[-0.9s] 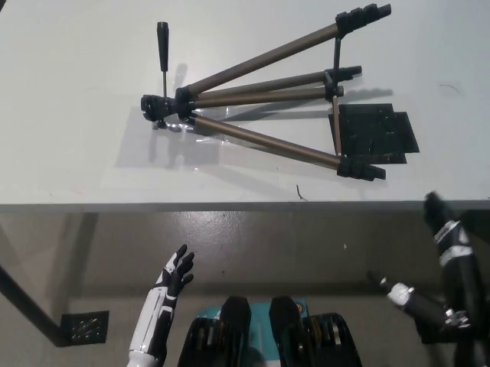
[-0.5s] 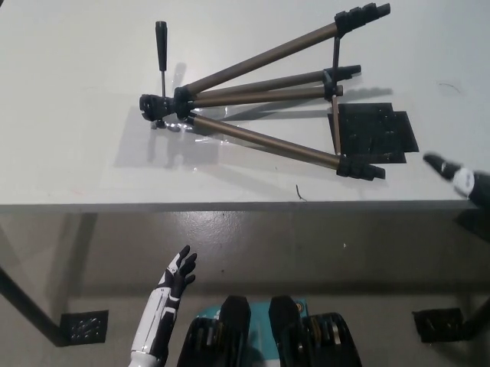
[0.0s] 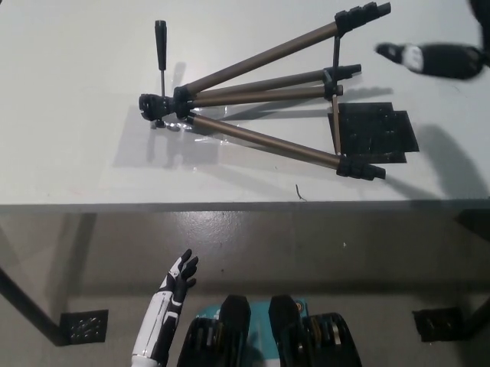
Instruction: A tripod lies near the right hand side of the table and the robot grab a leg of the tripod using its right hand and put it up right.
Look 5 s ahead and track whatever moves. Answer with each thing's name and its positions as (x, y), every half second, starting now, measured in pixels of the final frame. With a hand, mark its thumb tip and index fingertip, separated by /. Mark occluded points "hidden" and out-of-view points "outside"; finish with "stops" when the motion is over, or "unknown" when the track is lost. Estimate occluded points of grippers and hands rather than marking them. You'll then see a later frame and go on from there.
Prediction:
bronze and black tripod: (268, 95) (268, 95) (268, 95) (270, 94) (281, 93) (291, 95) (298, 58) (282, 27) (260, 28) (265, 48) (263, 51)
left robot hand: (195, 281)/(190, 250) (194, 291)/(193, 260) (194, 298)/(195, 268) (198, 304)/(199, 273) (205, 314)/(207, 277) (207, 315)/(210, 278) (215, 322)/(218, 283) (221, 327)/(224, 289) (226, 330)/(228, 293) stops
right robot hand: (377, 49)/(452, 0) (319, 38)/(351, 0) (280, 52)/(278, 0) (282, 85)/(259, 6) (298, 91)/(277, 25) (308, 77)/(295, 46) (325, 35)/(326, 17) (319, 7)/(326, 2) (299, 18)/(310, 4) (304, 47)/(301, 35) (302, 69)/(322, 38)

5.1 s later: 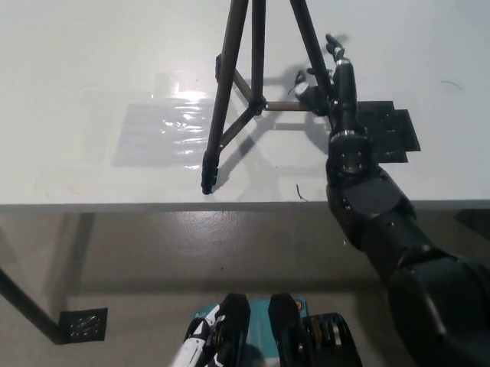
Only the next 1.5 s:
right robot hand: (300, 73)/(328, 36) (285, 89)/(322, 38) (317, 63)/(355, 10) (359, 178)/(412, 112)

